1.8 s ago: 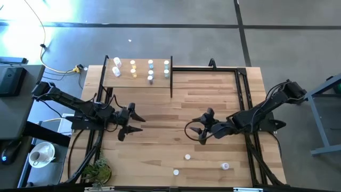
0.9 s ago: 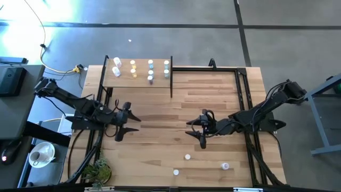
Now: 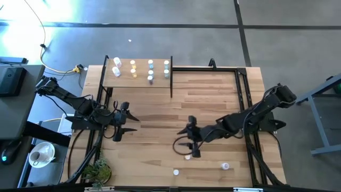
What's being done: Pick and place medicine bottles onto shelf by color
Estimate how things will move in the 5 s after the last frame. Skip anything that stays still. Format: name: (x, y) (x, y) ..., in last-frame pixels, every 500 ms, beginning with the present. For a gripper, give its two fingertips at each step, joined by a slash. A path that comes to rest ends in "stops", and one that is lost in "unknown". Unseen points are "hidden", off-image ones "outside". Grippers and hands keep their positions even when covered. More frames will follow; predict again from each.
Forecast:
green bottle with white cap: (176, 172) (176, 172) hidden hidden hidden hidden hidden hidden (160, 120) (161, 84) (165, 76)
robot's right gripper: (178, 144)/(177, 135) (174, 158)/(171, 149) (172, 169)/(169, 160) (176, 177)/(172, 168) (177, 178)/(172, 170) (176, 178)/(172, 170) (175, 175)/(174, 172) (165, 159)/(164, 155) (156, 121)/(156, 118) (158, 84)/(160, 81) (164, 72)/(166, 70)

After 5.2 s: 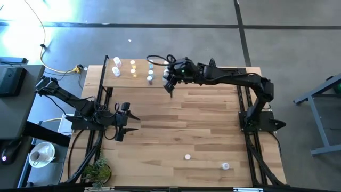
robot's right gripper: (164, 76)/(166, 74) (163, 82)/(165, 79) (164, 81)/(166, 78) (164, 81)/(166, 79) (164, 82)/(166, 78) (163, 82)/(166, 77) (164, 79)/(167, 74) (177, 99)/(180, 93) (193, 114)/(195, 108) (206, 122)/(209, 117) (204, 138)/(207, 132)

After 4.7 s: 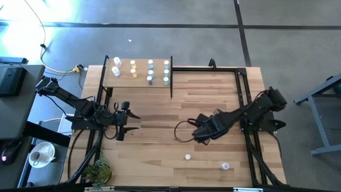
robot's right gripper: (206, 129)/(210, 123) (202, 143)/(205, 138) (199, 151)/(202, 146) (195, 157)/(198, 152) (194, 167)/(195, 162) (190, 170)/(191, 163) (196, 166)/(198, 159) (197, 165)/(199, 159) (196, 165)/(199, 158) (195, 167)/(198, 160) (190, 164)/(193, 157)

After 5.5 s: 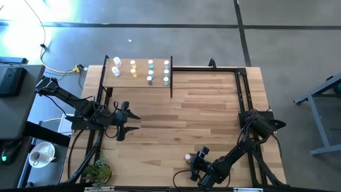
yellow bottle with white cap: (188, 157) (187, 157) (184, 154) (175, 145) (168, 136) (162, 125) (161, 125) (160, 126) (160, 126) (160, 125) (154, 119)
robot's left gripper: (141, 119)/(140, 128) (141, 119)/(140, 128) (141, 119)/(140, 128) (142, 120)/(141, 128) (148, 122)/(149, 131) (155, 122)/(156, 131) (159, 122)/(160, 130) (160, 121)/(161, 129) (161, 123)/(161, 127) (161, 124)/(161, 127) (160, 119)/(160, 122)
robot's right gripper: (186, 161)/(189, 154) (185, 158)/(187, 154) (183, 155)/(184, 153) (171, 148)/(173, 145) (165, 140)/(167, 137) (158, 128)/(160, 125) (158, 128)/(159, 126) (157, 130)/(158, 128) (157, 130)/(158, 127) (157, 131)/(159, 127) (159, 132)/(162, 126)

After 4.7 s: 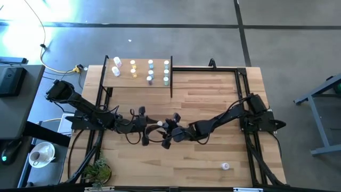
yellow bottle with white cap: (160, 125) (151, 115) (142, 105) (135, 94) (133, 85) (132, 82) (133, 80) stops
robot's left gripper: (161, 122)/(161, 125) (156, 117)/(157, 120) (143, 105)/(144, 108) (134, 90)/(136, 92) (133, 83)/(135, 84) (132, 79)/(134, 80) (133, 77)/(135, 78) stops
robot's right gripper: (157, 131)/(159, 126) (162, 132)/(165, 126) (167, 134)/(169, 127) (173, 135)/(176, 128) stops

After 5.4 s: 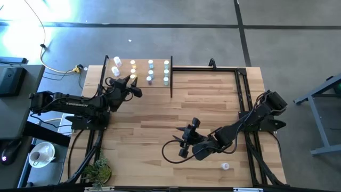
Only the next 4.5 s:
robot's left gripper: (131, 75)/(137, 78) (131, 74)/(137, 76) (130, 72)/(135, 74) (134, 74)/(139, 78) (144, 98)/(145, 106) (145, 107)/(145, 115) stops
robot's right gripper: (173, 135)/(176, 129) (173, 135)/(176, 129) (173, 135)/(176, 129) (173, 136)/(176, 129) (180, 144)/(182, 137) (196, 145)/(197, 138) (214, 152)/(219, 148) (222, 162)/(228, 159) (224, 165)/(230, 162) (223, 167)/(229, 165)

